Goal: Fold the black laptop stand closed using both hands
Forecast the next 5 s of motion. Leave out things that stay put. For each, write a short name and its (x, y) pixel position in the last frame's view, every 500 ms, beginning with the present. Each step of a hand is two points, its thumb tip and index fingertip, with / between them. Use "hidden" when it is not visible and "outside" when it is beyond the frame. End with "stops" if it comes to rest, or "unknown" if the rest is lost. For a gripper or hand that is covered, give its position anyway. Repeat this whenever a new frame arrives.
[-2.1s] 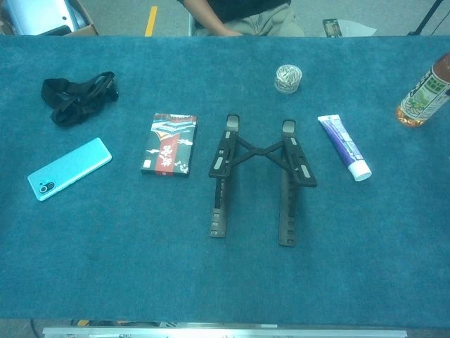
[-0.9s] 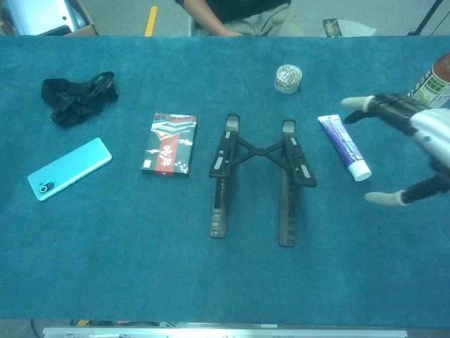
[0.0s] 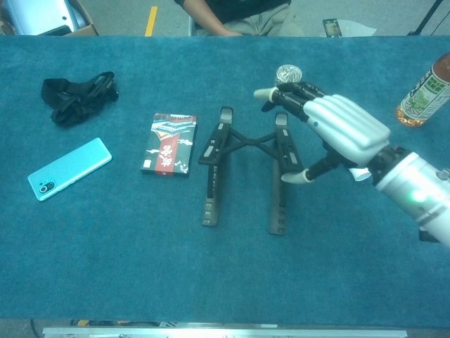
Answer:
black laptop stand: (248, 162) (236, 149) (236, 140) (238, 122) (241, 108) stops
right robot hand: (283, 177)/(255, 94) (266, 137)/(243, 49) (266, 96)/(246, 6) (264, 73)/(246, 0) (267, 52)/(255, 0) (266, 45)/(257, 0) (254, 55)/(241, 0) (227, 97)/(203, 19) (181, 126)/(159, 49) (159, 135)/(143, 70) (177, 133)/(167, 75)

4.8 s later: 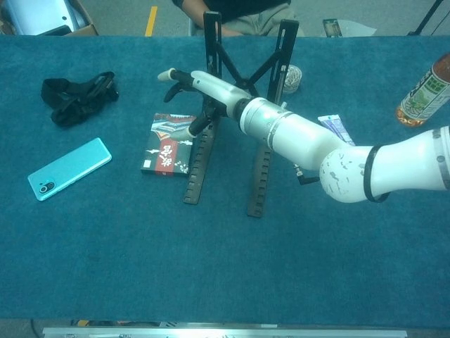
right robot hand: (171, 136)/(159, 77) (187, 129)/(179, 73) (189, 134)/(176, 75) (253, 149)/(232, 83) (271, 148)/(254, 85) (273, 148)/(256, 86) (273, 155)/(255, 94) (267, 146)/(251, 88) (266, 129)/(250, 62) (279, 90)/(263, 2) (282, 88)/(271, 4)

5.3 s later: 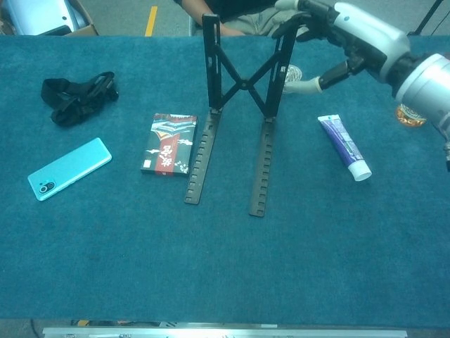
black laptop stand: (239, 108) (236, 125) (232, 154) stops
left robot hand: outside outside outside outside outside outside outside (32, 162)/(53, 92) (72, 166)/(97, 103) (125, 174)/(154, 119) (153, 175)/(180, 124)
right robot hand: (284, 87)/(276, 5) (307, 125)/(284, 35) (316, 149)/(285, 52) (308, 170)/(267, 81) (308, 186)/(257, 113) (296, 185)/(246, 120) (263, 189)/(209, 119) (309, 167)/(266, 86) (351, 156)/(318, 69) (363, 155)/(334, 69) (367, 154)/(340, 69)

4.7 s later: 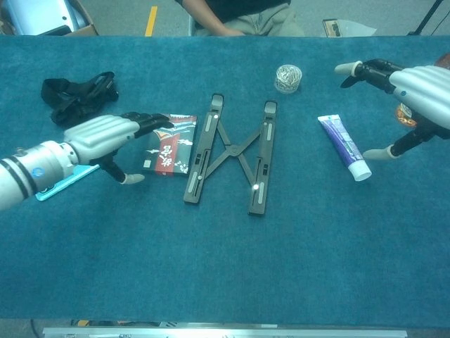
dark box with red illustrated label: (169, 144) (170, 143) (171, 131) (173, 119) (174, 117) stops
left robot hand: (143, 177)/(172, 125) (160, 174)/(186, 124) (164, 159)/(185, 111) (153, 142)/(173, 92) (125, 133)/(145, 77) (105, 133)/(125, 73) (102, 139)/(122, 79) (117, 148)/(137, 92) (140, 156)/(160, 102) (157, 163)/(177, 111) (171, 167)/(191, 117)
right robot hand: (364, 154)/(336, 69) (369, 154)/(343, 69) (368, 155)/(342, 70) (356, 163)/(322, 82) (325, 181)/(279, 112) (298, 195)/(247, 138) (284, 201)/(232, 149) (281, 199)/(230, 148) (278, 196)/(228, 146) (274, 195)/(224, 145) (270, 192)/(221, 143)

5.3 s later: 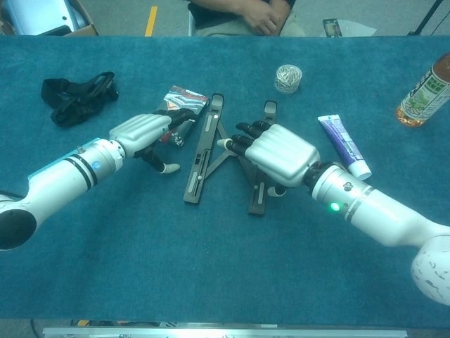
black laptop stand: (232, 154) (229, 153) (226, 153) (224, 154) (221, 154) (216, 155) stops
left robot hand: (179, 167)/(197, 117) (184, 166)/(203, 118) (184, 167)/(204, 120) (184, 165)/(205, 117) (186, 164)/(210, 117) (186, 165)/(208, 119) (176, 167)/(196, 112) (142, 141)/(158, 84) (85, 116)/(91, 52) (66, 113)/(68, 48) (58, 112)/(57, 47)
right robot hand: (269, 191)/(219, 142) (261, 189)/(212, 139) (254, 187)/(203, 137) (248, 186)/(197, 135) (238, 184)/(186, 133) (224, 181)/(181, 133) (225, 180)/(181, 128) (243, 184)/(188, 128) (235, 189)/(171, 152) (228, 189)/(164, 160) (225, 190)/(164, 165)

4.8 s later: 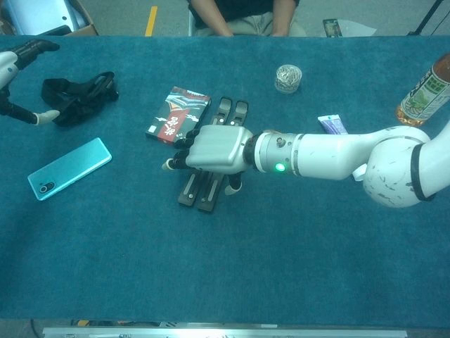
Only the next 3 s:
left robot hand: (58, 113)/(58, 47) (56, 112)/(56, 46) (58, 113)/(58, 48) (59, 115)/(60, 50) (58, 114)/(59, 47) (48, 106)/(46, 37) outside
right robot hand: (226, 191)/(163, 166) (224, 189)/(165, 163) (219, 185)/(165, 160) (216, 184)/(166, 158) (221, 179)/(166, 149) (258, 145)/(215, 97) (372, 119)/(349, 49)

